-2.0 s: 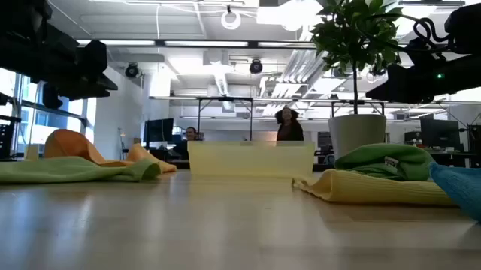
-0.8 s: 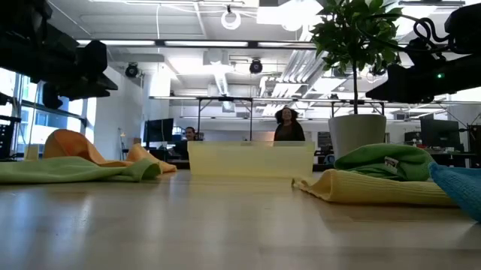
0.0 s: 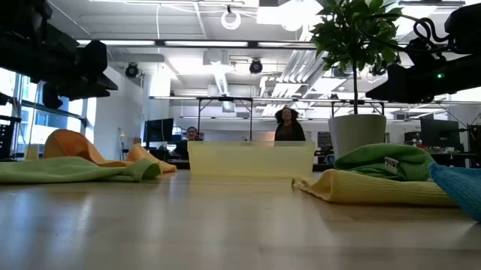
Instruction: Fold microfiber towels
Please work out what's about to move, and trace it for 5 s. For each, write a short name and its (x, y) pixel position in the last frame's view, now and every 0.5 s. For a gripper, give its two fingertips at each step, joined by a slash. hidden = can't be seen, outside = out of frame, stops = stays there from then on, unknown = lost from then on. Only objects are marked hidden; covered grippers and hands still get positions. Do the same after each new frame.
robot's left gripper: (109, 93)/(116, 88) (109, 93)/(116, 88) (109, 93)/(116, 88) (109, 93)/(116, 88) (109, 93)/(116, 88) (109, 93)/(116, 88) (109, 93)/(116, 88) (109, 93)/(116, 86) (110, 92)/(117, 85) (109, 81)/(116, 73) (123, 37)/(125, 27)
robot's right gripper: (366, 97)/(370, 98) (366, 97)/(370, 98) (366, 97)/(370, 98) (366, 97)/(370, 98) (366, 97)/(370, 98) (366, 97)/(370, 98) (363, 93)/(367, 98) (362, 81)/(366, 88) (365, 62)/(367, 70) (371, 35)/(373, 42) (352, 26)/(355, 32)

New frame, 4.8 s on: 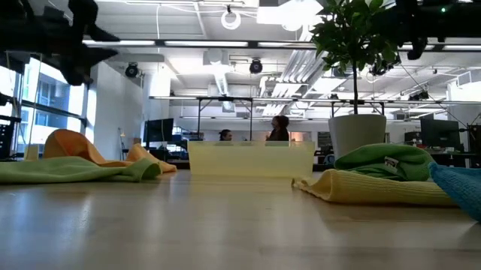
yellow microfiber towel: (387, 188) (387, 188) (387, 188) (387, 188) (387, 188) (387, 188) (387, 188) (364, 187) (332, 186) stops
robot's left gripper: (118, 47)/(121, 37) (142, 28)/(144, 17) (190, 15)/(192, 4) (228, 21)/(228, 8) (253, 12)/outside (254, 13)/outside (192, 71)/(197, 52) (165, 66)/(172, 42) (151, 63)/(155, 37) (189, 75)/(191, 60) (236, 139)/(242, 132)
robot's right gripper: (366, 21)/(368, 28) (333, 9)/(335, 16) (305, 28)/(307, 35) (294, 27)/(297, 35) (298, 21)/(299, 29) (363, 53)/(362, 60) (455, 132)/(448, 135) (427, 200)/(419, 198) (246, 137)/(250, 140) (351, 124)/(351, 127) (376, 156)/(375, 155)

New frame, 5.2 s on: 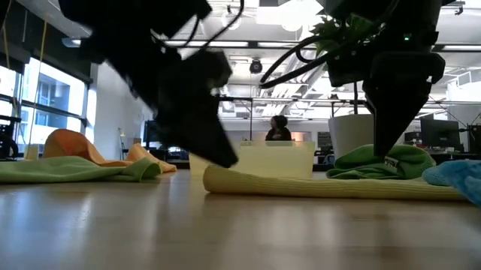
yellow microfiber towel: (332, 186) (304, 186) (216, 184) (208, 184) stops
blue microfiber towel: (459, 178) (444, 177) (412, 177) (409, 177) (435, 180) (456, 182) stops
robot's left gripper: (229, 173)/(235, 171) (172, 189)/(171, 192) (108, 177)/(103, 182) (137, 140)/(135, 140) (175, 59)/(175, 47) (167, 47)/(165, 33) (165, 51)/(162, 37) (159, 49)/(158, 33) (139, 51)/(137, 35) (157, 62)/(156, 49) (158, 63)/(156, 50)
robot's right gripper: (379, 157)/(378, 157) (367, 154)/(367, 154) (352, 149)/(353, 150) (405, 131)/(402, 139) outside outside (333, 93)/(336, 97) (312, 119)/(311, 124) (316, 151)/(314, 160) (314, 158)/(311, 163) (318, 178)/(315, 184)

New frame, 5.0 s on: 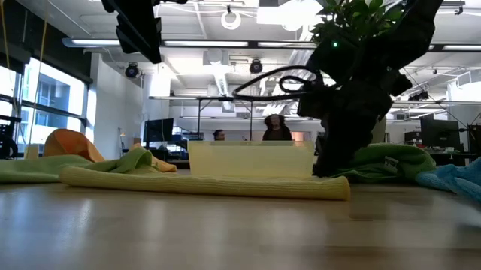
yellow microfiber towel: (208, 184) (218, 188) (223, 189) (224, 190) (227, 189) (233, 187) (239, 185) (251, 178) (262, 171) (268, 168) (262, 170)
robot's left gripper: (158, 63)/(156, 50) (158, 63)/(156, 50) (158, 63)/(156, 50) (158, 63)/(157, 50) (158, 63)/(157, 50) (158, 63)/(157, 50) (166, 58)/(163, 46) (215, 87)/(211, 79) (256, 132)/(251, 123) (256, 142)/(247, 130) (190, 169)/(181, 158)
robot's right gripper: (318, 178)/(315, 184) (341, 173)/(335, 184) (334, 153)/(327, 168) (330, 143)/(323, 159) (331, 159)/(326, 171) (321, 180)/(321, 188) (334, 155)/(334, 155) (334, 123)/(334, 123) (313, 102)/(313, 102) (324, 104)/(324, 104) (337, 117)/(337, 117)

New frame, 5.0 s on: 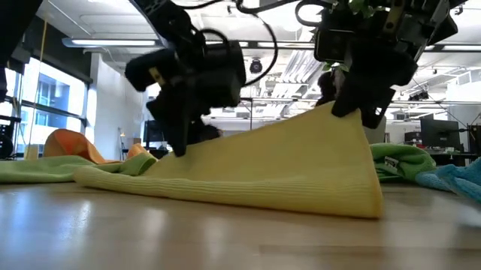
yellow microfiber towel: (262, 170) (264, 175) (261, 174) (259, 174) (247, 185) (247, 186) (247, 186) (247, 186) (238, 187) stops
robot's left gripper: (190, 169)/(181, 158) (164, 173)/(162, 170) (179, 151)/(179, 151) (190, 156)/(190, 156) (183, 151)/(179, 150) (171, 134)/(165, 128) (126, 122)/(116, 110) (83, 118)/(73, 104) (96, 62)/(88, 35) (138, 33)/(132, 2) outside
robot's right gripper: (337, 117)/(337, 117) (343, 129)/(343, 129) (345, 131)/(345, 131) (358, 148)/(358, 150) (373, 149)/(373, 162) (374, 133)/(362, 135) (351, 147)/(337, 147) (339, 178)/(326, 177) (288, 179)/(281, 180) (277, 100)/(271, 111) (393, 80)/(379, 93)

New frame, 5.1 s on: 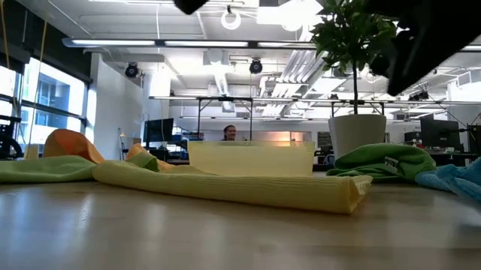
yellow microfiber towel: (236, 187) (236, 187) (236, 187) (235, 187) (253, 180) (282, 168) (286, 162) (285, 154) (282, 144) (280, 135) (278, 127)
robot's left gripper: outside (359, 93)/(386, 76) (330, 172)/(348, 178) (304, 191)/(313, 202) (294, 201)/(297, 205) (352, 124)/(352, 123) (309, 141)/(309, 141) (315, 104)/(315, 104) (313, 103)/(313, 103) (310, 76)/(310, 76) (305, 66)/(305, 66)
robot's right gripper: (407, 83)/(392, 95) (448, 113)/(426, 118) (452, 117)/(430, 122) (444, 116)/(424, 120) (423, 104)/(405, 109) (395, 82)/(377, 88) (412, 106)/(384, 110) (370, 70)/(347, 80) (358, 107)/(339, 116) (392, 141)/(375, 144) (397, 154)/(395, 154)

